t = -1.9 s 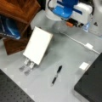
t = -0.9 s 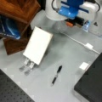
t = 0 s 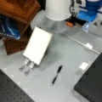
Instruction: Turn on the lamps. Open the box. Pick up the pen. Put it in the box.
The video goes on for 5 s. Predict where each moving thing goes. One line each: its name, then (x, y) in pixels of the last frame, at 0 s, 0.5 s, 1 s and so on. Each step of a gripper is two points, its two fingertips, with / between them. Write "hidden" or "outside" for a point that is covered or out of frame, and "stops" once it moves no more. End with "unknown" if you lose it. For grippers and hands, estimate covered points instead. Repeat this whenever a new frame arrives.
gripper: (87, 19)/(100, 24) (90, 21)/outside (91, 22)/outside (89, 24)/(100, 29) (88, 26)/(99, 30) (91, 28)/(95, 29) (92, 30)/(92, 30) (91, 31)/(91, 31) (91, 32)/(91, 32) (90, 35)/(90, 35) (90, 37)/(90, 37)

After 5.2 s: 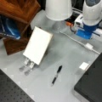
gripper: (89, 38)/(90, 38) (89, 41)/(89, 41) (89, 42)/(89, 42) (89, 42)/(89, 42) (89, 43)/(89, 43) (88, 43)/(88, 43) (89, 40)/(89, 40) (90, 37)/(90, 37) (91, 35)/(91, 35) (91, 32)/(91, 32) (87, 29)/(95, 33)

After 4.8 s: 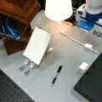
gripper: (89, 30)/(93, 32) (85, 28)/(96, 33) (83, 29)/(95, 35) (79, 35)/(91, 41) (75, 39)/(87, 46) (77, 43)/(89, 49) (77, 48)/(89, 52) (76, 53)/(87, 55) (78, 58)/(88, 58) (78, 61)/(88, 61) (77, 63)/(87, 63)

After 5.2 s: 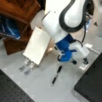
black box lid with white tab: (92, 82) (92, 82) (92, 82) (92, 82) (92, 82) (92, 82) (93, 82) (93, 82) (93, 81) (94, 81) (95, 80)
gripper: (77, 64)/(87, 64) (78, 64)/(88, 64) (80, 66)/(90, 65) (82, 67)/(92, 66) (83, 67)/(93, 66) (85, 68)/(89, 67) (87, 67)/(88, 67) (87, 67)/(88, 66) (88, 65)/(89, 65) (89, 64)/(90, 64) (97, 60)/(98, 59)

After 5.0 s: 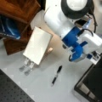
black box lid with white tab: (95, 80) (98, 81) hidden hidden hidden hidden hidden hidden hidden hidden hidden
gripper: (97, 60)/(98, 59) (100, 59)/outside outside outside outside outside outside outside outside outside outside

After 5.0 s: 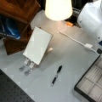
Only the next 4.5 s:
gripper: outside outside (100, 58)/outside (88, 54)/outside (78, 51)/(96, 54) (67, 48)/(82, 52) (59, 48)/(74, 53) (57, 52)/(72, 57) (55, 57)/(71, 59) (54, 63)/(69, 60)

